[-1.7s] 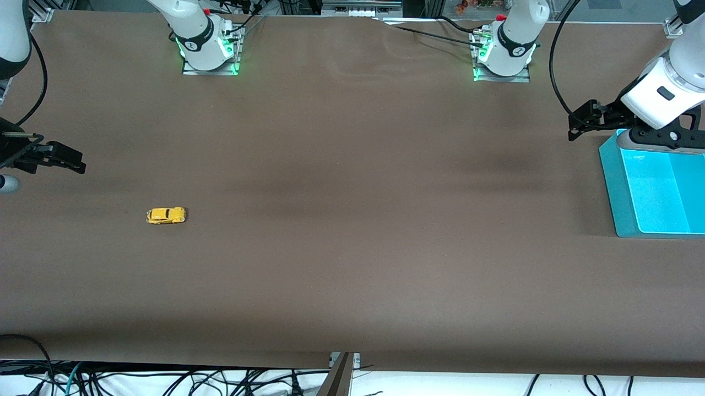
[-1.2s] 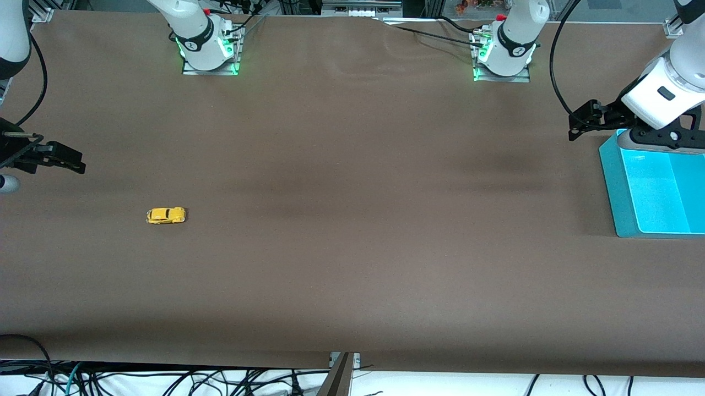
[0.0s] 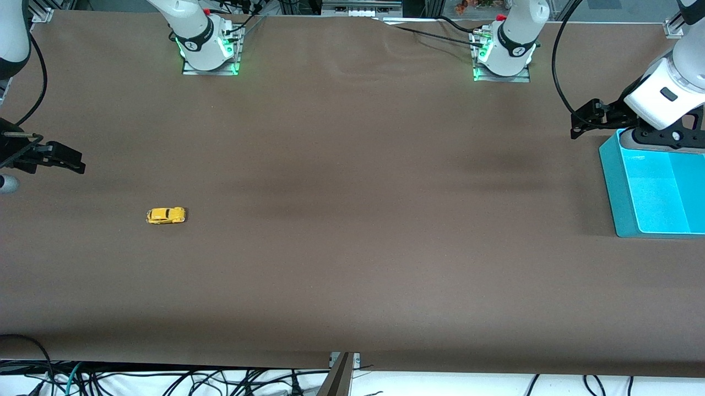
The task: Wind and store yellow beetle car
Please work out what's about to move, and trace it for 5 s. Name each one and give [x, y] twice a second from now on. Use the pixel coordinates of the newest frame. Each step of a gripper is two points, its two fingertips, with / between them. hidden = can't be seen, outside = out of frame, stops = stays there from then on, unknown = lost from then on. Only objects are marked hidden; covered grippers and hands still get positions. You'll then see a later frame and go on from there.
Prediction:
robot's right gripper: [37, 169]/[81, 169] [38, 169]/[83, 169] [64, 174]/[108, 171] [81, 171]/[123, 165] [106, 199]/[135, 174] [121, 219]/[138, 190] [146, 223]/[154, 195] [149, 226]/[155, 199] [152, 227]/[157, 202] [156, 221]/[158, 210] [149, 221]/[151, 209]

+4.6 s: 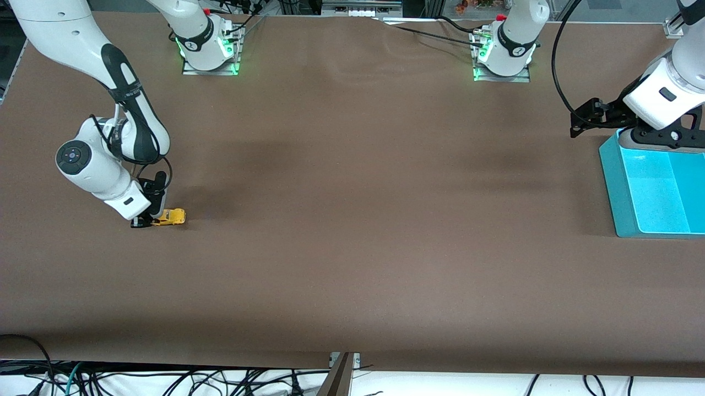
yellow beetle toy car: [166, 217] [154, 217] [121, 213] [118, 213] [150, 212] [240, 210] [340, 207] [393, 205] [409, 205] stops
robot's left gripper: [573, 133]/[617, 137] [573, 133]/[617, 137] [573, 133]/[617, 137] [573, 133]/[617, 137] [573, 133]/[617, 136] [573, 133]/[617, 136] [573, 133]/[617, 136] [571, 131]/[615, 135] [555, 135]/[595, 144] [487, 139]/[513, 163] [443, 165]/[455, 196]
robot's right gripper: [156, 221]/[158, 210] [143, 220]/[146, 209] [104, 217]/[107, 206] [103, 217]/[106, 206] [104, 230]/[112, 203] [101, 233]/[109, 206] [102, 233]/[110, 206] [103, 234]/[111, 206] [102, 237]/[110, 209] [89, 248]/[109, 220] [106, 246]/[135, 224]

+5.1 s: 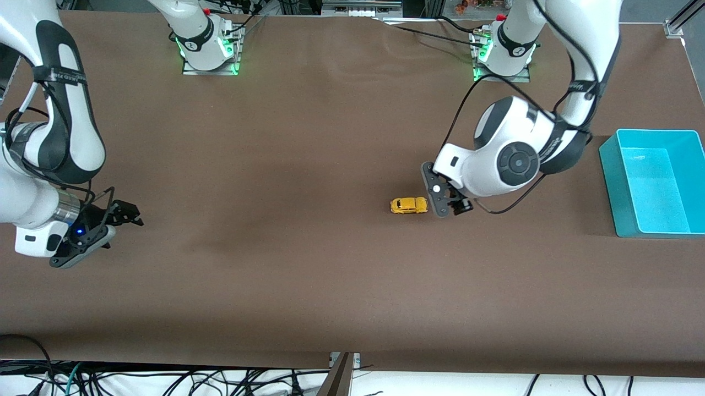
yellow beetle toy car: [409, 205] [409, 205] [409, 205] [417, 205] [448, 205] [540, 195] [625, 176] [655, 174] [650, 182] [646, 184] [644, 186]
robot's left gripper: [440, 169]/[450, 201] [419, 192]/[422, 222] [412, 191]/[415, 219] [412, 199]/[413, 214] [449, 196]/[452, 211] [541, 186]/[544, 202] [628, 167]/[629, 184] [669, 165]/[670, 181] [652, 177]/[653, 192] [654, 175]/[655, 195] [679, 167]/[682, 198]
robot's right gripper: [109, 244]/[139, 223] [113, 219]/[148, 206] [41, 178]/[88, 166] [38, 162]/[86, 156] [45, 152]/[91, 149] stops

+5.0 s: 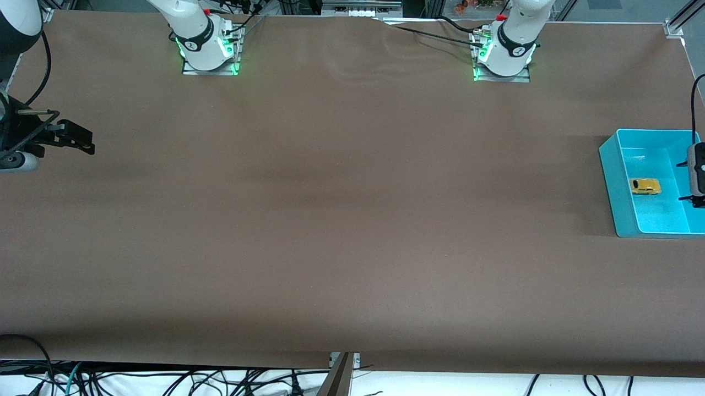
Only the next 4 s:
robot's left gripper: [679, 168]/[682, 198] [665, 159]/[676, 194] [629, 162]/[651, 195] [589, 155]/[620, 182] [584, 151]/[623, 171] [569, 148]/[610, 155] [568, 145]/[609, 147] [568, 144]/[609, 146] unknown

